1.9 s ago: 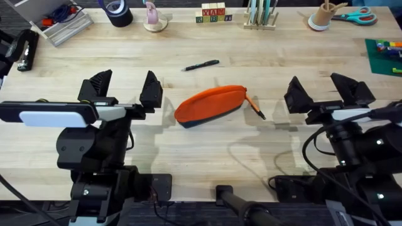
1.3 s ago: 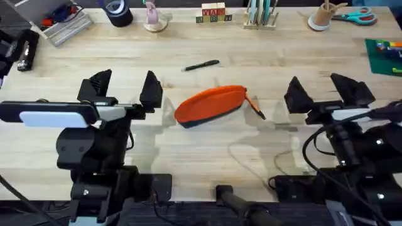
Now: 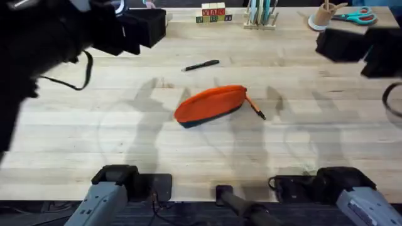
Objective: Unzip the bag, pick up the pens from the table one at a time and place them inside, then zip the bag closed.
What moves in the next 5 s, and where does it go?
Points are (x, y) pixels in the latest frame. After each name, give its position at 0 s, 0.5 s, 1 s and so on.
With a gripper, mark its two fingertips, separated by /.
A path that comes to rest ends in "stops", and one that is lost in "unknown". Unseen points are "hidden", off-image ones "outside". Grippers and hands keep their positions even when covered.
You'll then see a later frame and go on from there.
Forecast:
robot's left gripper: outside/(156, 9) (133, 17)/(171, 41) (151, 49)/(181, 78) (157, 47)/(183, 83) (156, 49)/(181, 86) (152, 67)/(175, 102) (157, 72)/(176, 102) (163, 81)/(178, 107) (169, 91)/(182, 115) (181, 96)/(191, 120) (183, 100)/(193, 123)
robot's right gripper: (324, 34)/(365, 36) (309, 29)/(345, 31) (307, 31)/(345, 29) (307, 32)/(346, 28) (307, 36)/(346, 32) (311, 37)/(351, 32) stops

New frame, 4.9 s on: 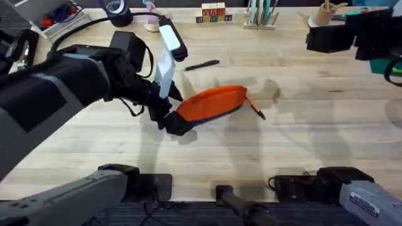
robot's left gripper: (183, 101)/(193, 123) (187, 103)/(192, 115) (189, 108)/(189, 108) stops
robot's right gripper: (312, 36)/(352, 30) (312, 36)/(352, 30) (310, 41)/(350, 36) (291, 48)/(322, 27) (285, 56)/(310, 25) (285, 49)/(309, 13) (288, 58)/(304, 24) (280, 83)/(283, 52) (283, 88)/(286, 58) (283, 88)/(287, 58) (277, 91)/(278, 61)

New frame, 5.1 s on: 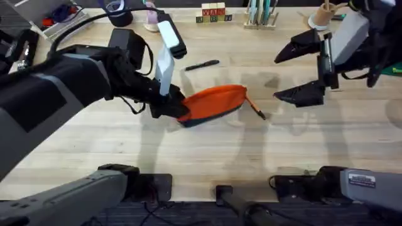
robot's right gripper: (275, 92)/(276, 62) (264, 100)/(261, 73) (250, 107)/(245, 83) (245, 99)/(243, 89) (244, 93)/(244, 93) (247, 90)/(247, 90) (249, 83)/(249, 83) (246, 83)/(246, 83) (237, 83)/(237, 83) (236, 74)/(236, 74) (255, 86)/(251, 62)

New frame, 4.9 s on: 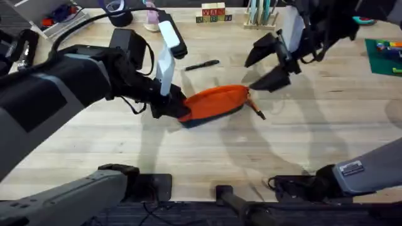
robot's right gripper: (250, 84)/(246, 66) (273, 86)/(270, 65) (277, 92)/(270, 66) (278, 93)/(269, 65) (274, 95)/(263, 68) (264, 102)/(252, 76) (255, 107)/(241, 84) (251, 106)/(240, 87) (247, 99)/(244, 94) (248, 99)/(248, 99) (251, 97)/(251, 97)

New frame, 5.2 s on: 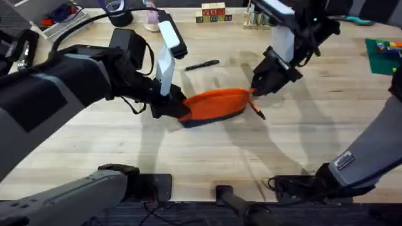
robot's left gripper: (190, 107)/(190, 107) (190, 107)/(190, 107) (190, 108)/(190, 108) (190, 108)/(190, 108) (190, 109)/(190, 109) (190, 108)/(190, 108) (190, 107)/(190, 108) (186, 97)/(196, 119) (185, 96)/(195, 119) (182, 86)/(193, 111) (182, 84)/(192, 110)
robot's right gripper: (253, 93)/(253, 93) (247, 93)/(247, 93) (229, 96)/(229, 96) (208, 104)/(208, 104) (197, 111)/(197, 111) (216, 124)/(192, 99) (229, 102)/(208, 76) (231, 101)/(210, 75) (231, 101)/(210, 75) (231, 101)/(210, 75) (239, 77)/(229, 55)

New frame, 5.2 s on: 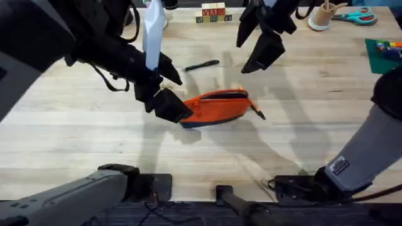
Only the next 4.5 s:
robot's right gripper: (242, 69)/(237, 46) (243, 70)/(242, 47) (242, 58)/(242, 57) (242, 59)/(242, 59) (248, 52)/(248, 52) (269, 72)/(269, 72) (256, 76)/(256, 76) (239, 80)/(239, 80) (235, 88)/(235, 88) (233, 96)/(233, 96)

